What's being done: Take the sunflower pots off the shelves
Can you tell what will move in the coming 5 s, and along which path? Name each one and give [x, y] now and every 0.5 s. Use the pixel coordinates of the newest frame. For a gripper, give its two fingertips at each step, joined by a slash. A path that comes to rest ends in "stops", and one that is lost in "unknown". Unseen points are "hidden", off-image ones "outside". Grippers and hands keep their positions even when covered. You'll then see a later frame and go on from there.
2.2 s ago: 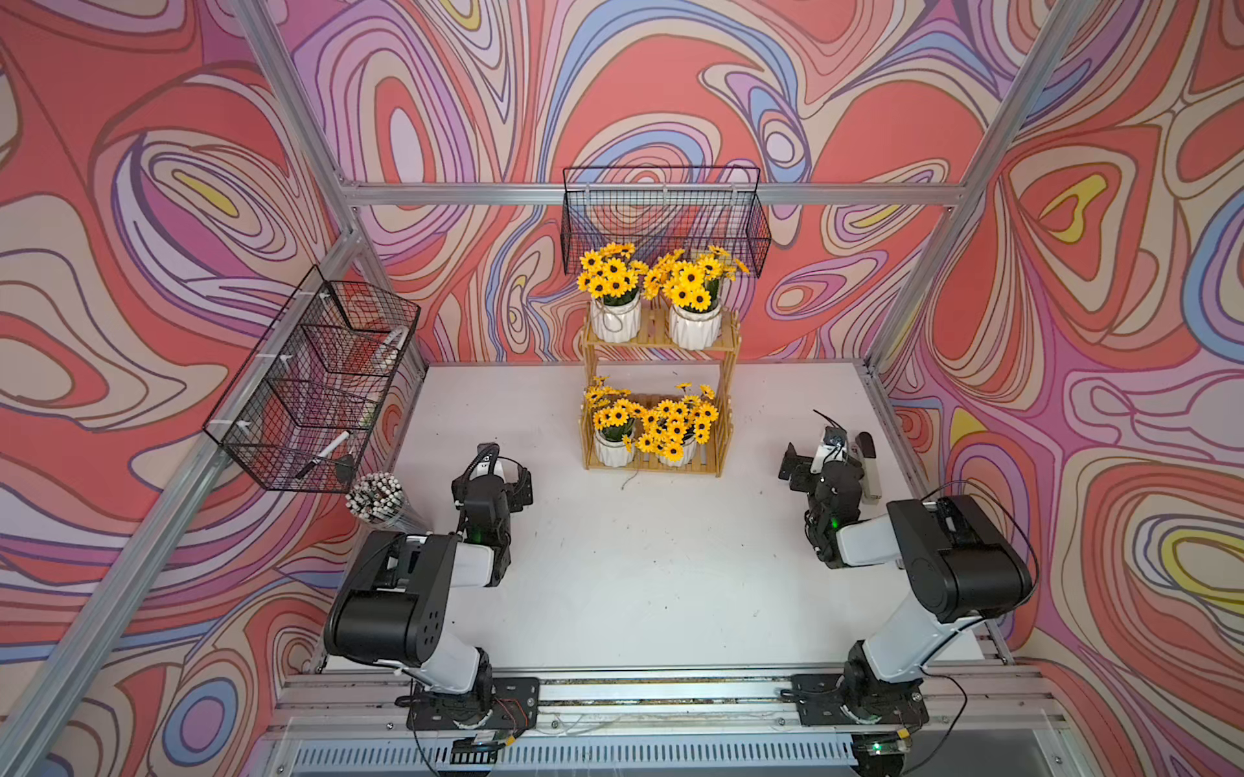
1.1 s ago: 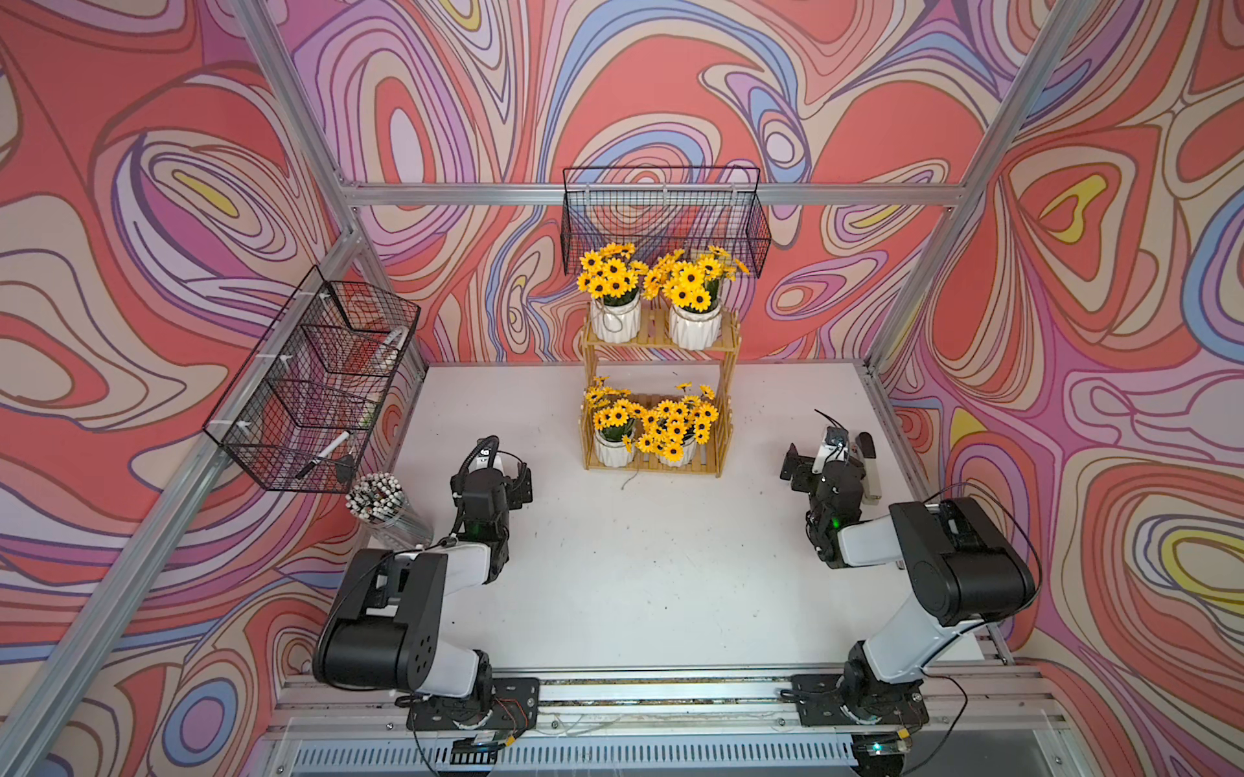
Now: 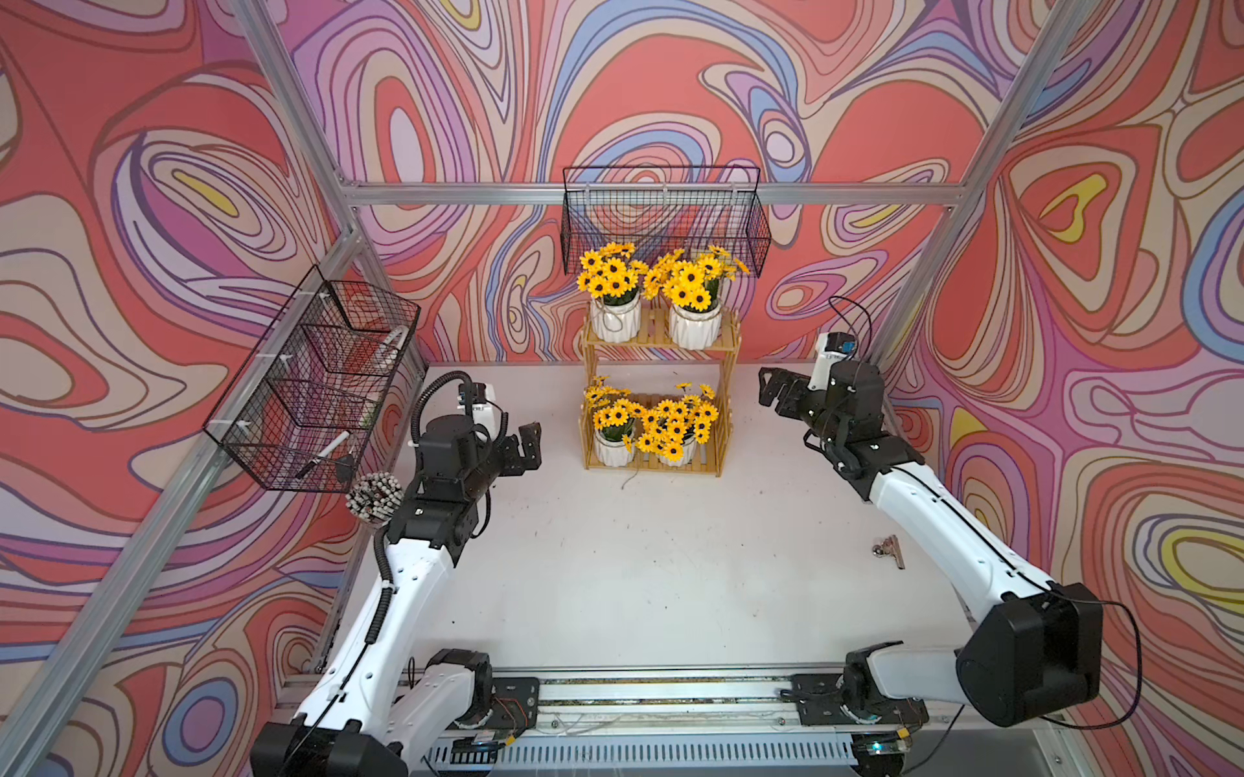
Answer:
wooden two-tier shelf: [659, 392] [659, 392] [659, 392] [659, 392] [659, 392] [659, 392] [661, 392] [665, 392] [664, 401] [656, 418] [653, 428]
white sunflower pot: [614, 291] [614, 291] [614, 291] [614, 291] [614, 291] [614, 291] [617, 291] [621, 289] [619, 299] [607, 319] [602, 332]
white sunflower pot: [694, 297] [694, 297] [694, 297] [694, 297] [694, 297] [694, 297] [696, 297] [701, 297] [700, 307] [691, 325] [688, 334]
white sunflower pot: [614, 425] [614, 425] [614, 425] [614, 425] [614, 425] [614, 425] [617, 425] [620, 423] [618, 434] [611, 455] [609, 468]
white sunflower pot: [678, 425] [678, 425] [678, 425] [678, 425] [678, 425] [678, 425] [680, 425] [682, 425] [681, 436] [677, 456] [677, 467]
robot's left gripper: [491, 430]/[539, 427] [531, 445]/[573, 450] [548, 445]/[584, 452] [564, 430]/[593, 435] [574, 431]/[591, 434] [580, 422]/[593, 425] [581, 421]/[587, 422] [586, 418]/[589, 419] [584, 430]/[588, 430] [572, 454]/[575, 454] [571, 470]/[575, 470]
robot's right gripper: [762, 371]/[806, 383] [756, 399]/[802, 410] [761, 403]/[808, 416] [760, 403]/[807, 415] stops

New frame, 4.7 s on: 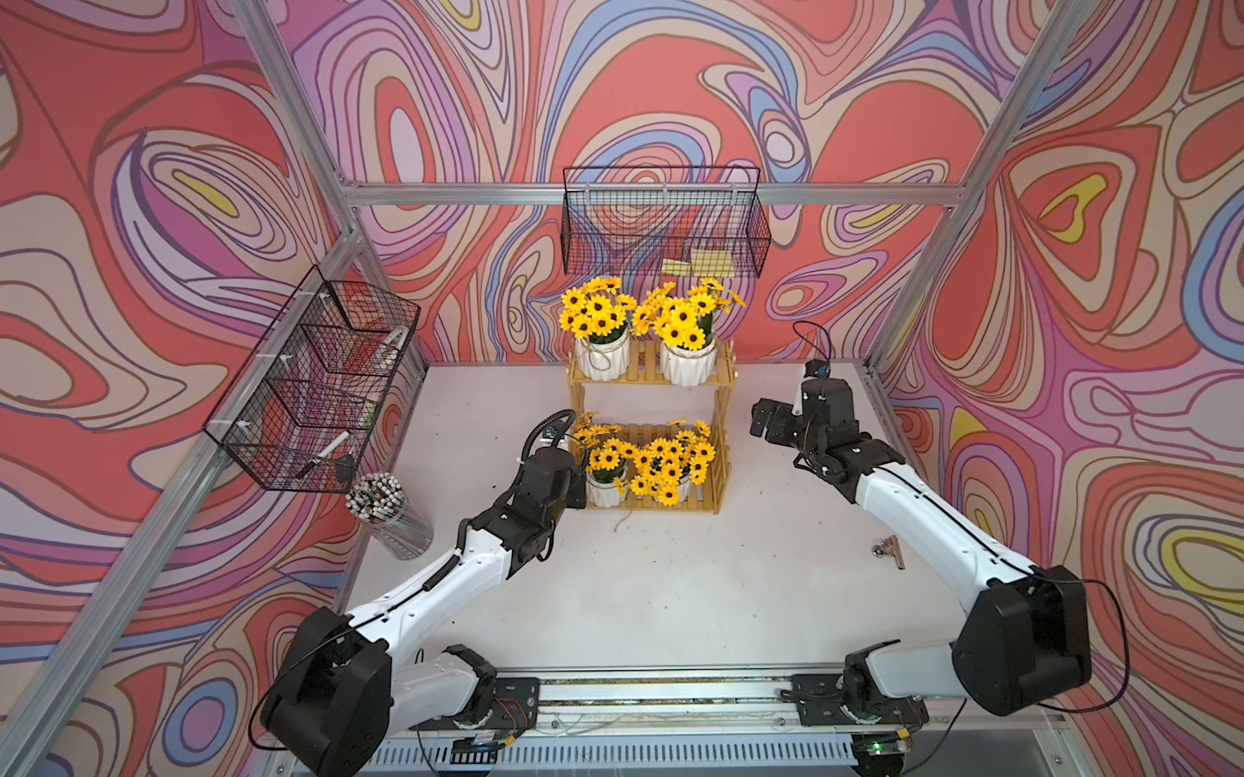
robot's left gripper: [568, 464]/[571, 464] [576, 474]/[579, 474] [565, 472]/[586, 471] [539, 463]/[593, 461] [525, 425]/[586, 429] [514, 410]/[575, 423] stops
robot's right gripper: [754, 408]/[801, 418] [752, 409]/[798, 418] [750, 409]/[796, 419] [752, 416]/[797, 417] [723, 426]/[756, 394] [716, 398]/[740, 355] [711, 391]/[728, 353] [705, 376]/[722, 341] [699, 373]/[714, 339] [688, 372]/[702, 337] [678, 369]/[690, 336]

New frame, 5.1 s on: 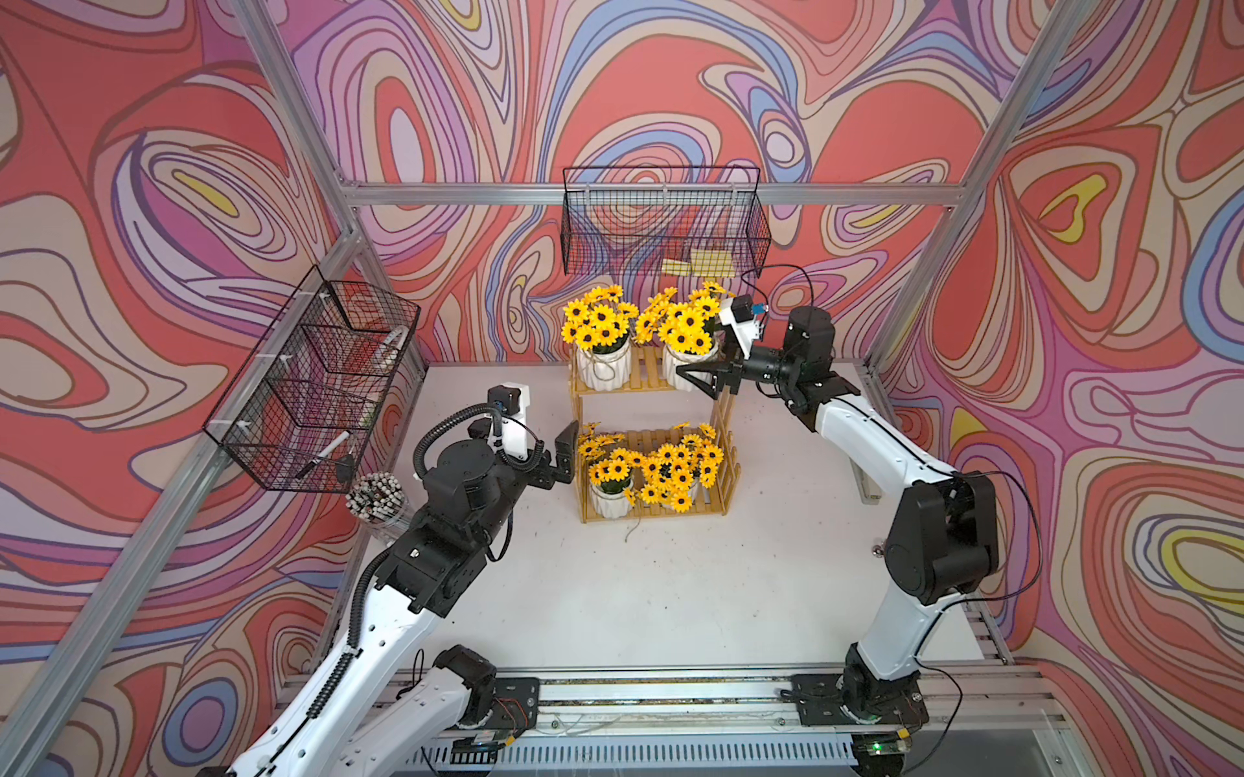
white sunflower pot: [688, 336] [684, 336] [682, 336] [682, 336] [685, 334] [689, 342] [668, 389] [656, 446] [633, 492] [605, 515] [577, 538]
robot's left gripper: [517, 410]/[576, 423] [516, 411]/[575, 423] [516, 411]/[575, 423] [517, 411]/[576, 424] [518, 411]/[577, 425] [518, 410]/[578, 425] [518, 402]/[578, 420] [517, 396]/[577, 416] [522, 380]/[583, 405] [527, 382]/[587, 408] [529, 392]/[587, 418]
robot's right gripper: [677, 369]/[690, 336] [672, 368]/[685, 336] [669, 369]/[684, 336] [670, 368]/[686, 337] [673, 365]/[690, 333] [676, 375]/[694, 338] [663, 422]/[682, 379] [649, 485]/[667, 439] [631, 544]/[649, 497] [601, 564]/[619, 517] [577, 580]/[595, 536]

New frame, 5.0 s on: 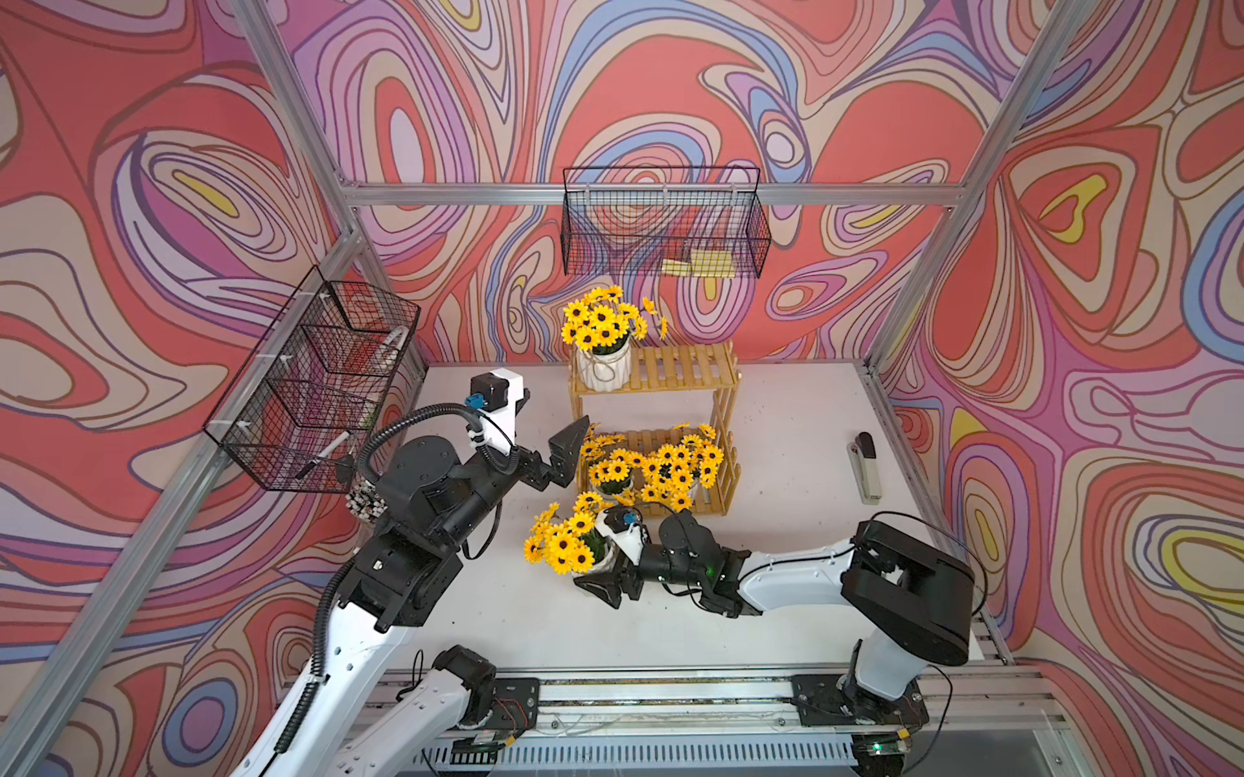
white sunflower pot: [575, 540] [554, 546] [537, 550] [538, 554] [540, 557] [540, 557] [540, 557] [540, 557] [552, 563] stops
robot's right gripper: [575, 580]/[593, 536] [554, 585]/[573, 542] [539, 585]/[557, 542] [539, 589]/[555, 545] [541, 592]/[555, 546] [540, 591]/[555, 545] [540, 591]/[555, 545] [542, 594]/[558, 546] [552, 599]/[566, 551] [543, 599]/[555, 548] [543, 597]/[555, 545]

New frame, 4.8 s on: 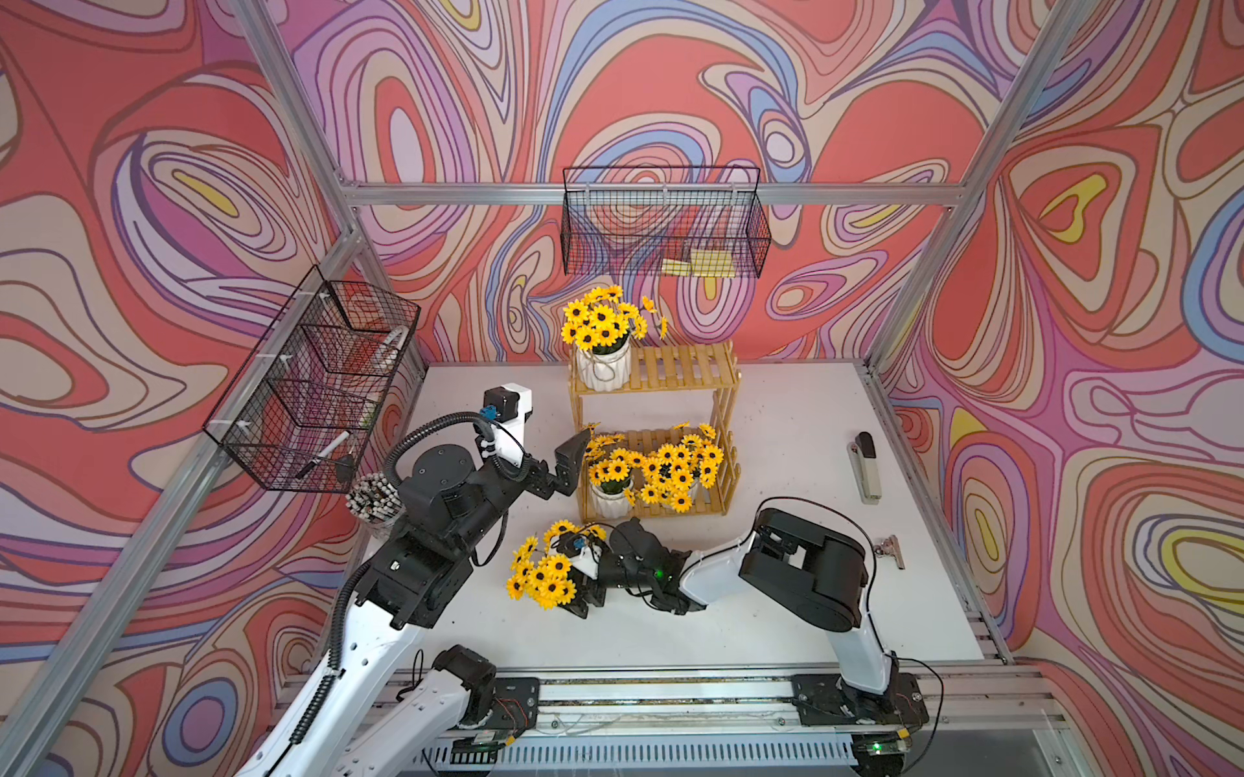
robot's left gripper: [532, 408]/[588, 431] [531, 408]/[587, 431] [530, 408]/[586, 431] [531, 407]/[587, 431] [531, 403]/[586, 426] [528, 380]/[577, 402] [556, 360]/[596, 387] [561, 343]/[599, 373] [573, 345]/[606, 375] stops
robot's right gripper: [543, 599]/[555, 548] [543, 593]/[555, 541] [555, 592]/[570, 540] [573, 585]/[593, 537] [606, 573]/[633, 527] [646, 525]/[682, 489] [644, 517]/[679, 481] [638, 511]/[672, 475] stops

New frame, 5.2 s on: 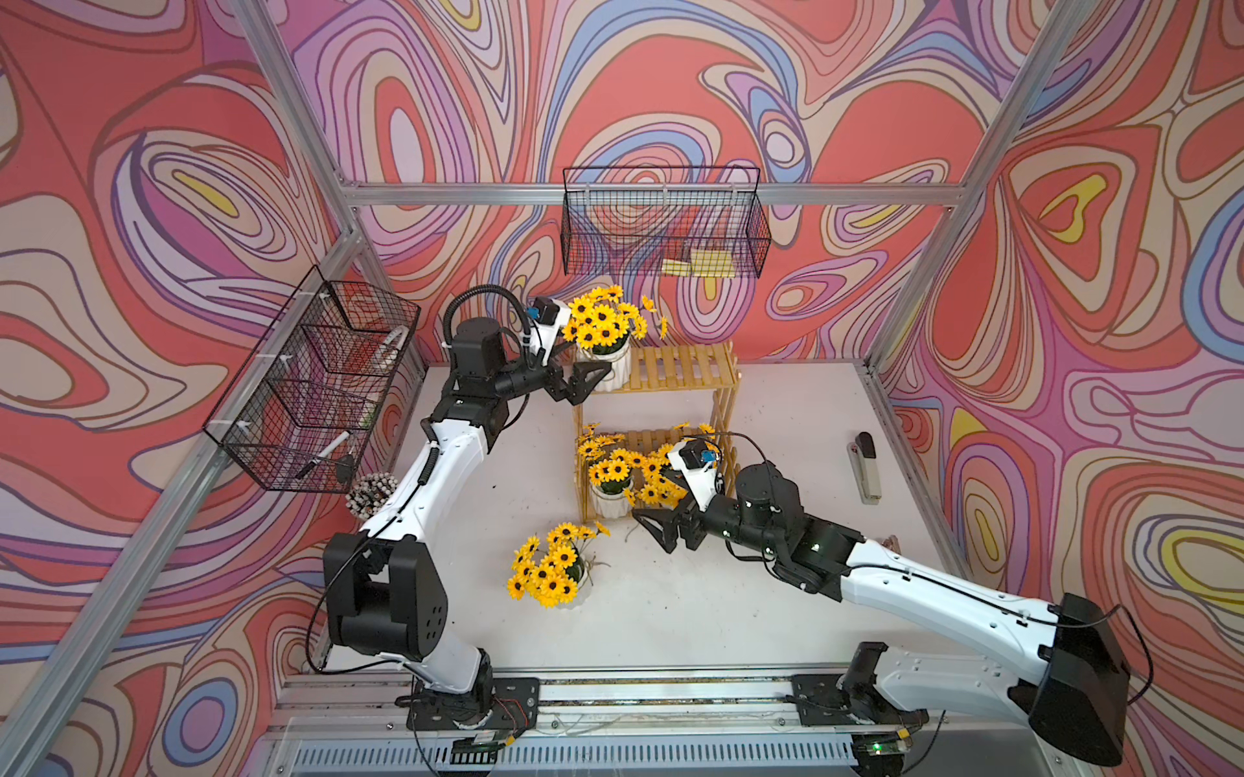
white sunflower pot: [604, 338] [608, 338] [610, 338] [612, 338] [612, 338] [612, 338] [612, 338] [609, 341] [609, 343] [633, 378] [679, 430]
robot's left gripper: [580, 337]/[611, 366] [591, 332]/[621, 363] [596, 334]/[624, 364] [602, 332]/[629, 363] [605, 333]/[631, 362] [606, 333]/[630, 361] [605, 333]/[630, 361] [602, 332]/[627, 362] [594, 329]/[621, 365] [624, 364]/[648, 406] [670, 413]/[693, 460]
robot's right gripper: [633, 512]/[666, 475] [632, 513]/[664, 476] [631, 513]/[663, 477] [630, 515]/[662, 478] [629, 515]/[661, 479] [629, 515]/[661, 479] [629, 513]/[661, 476] [631, 482]/[669, 449] [669, 427]/[718, 403] [742, 378]/[793, 372] [775, 370]/[823, 374]

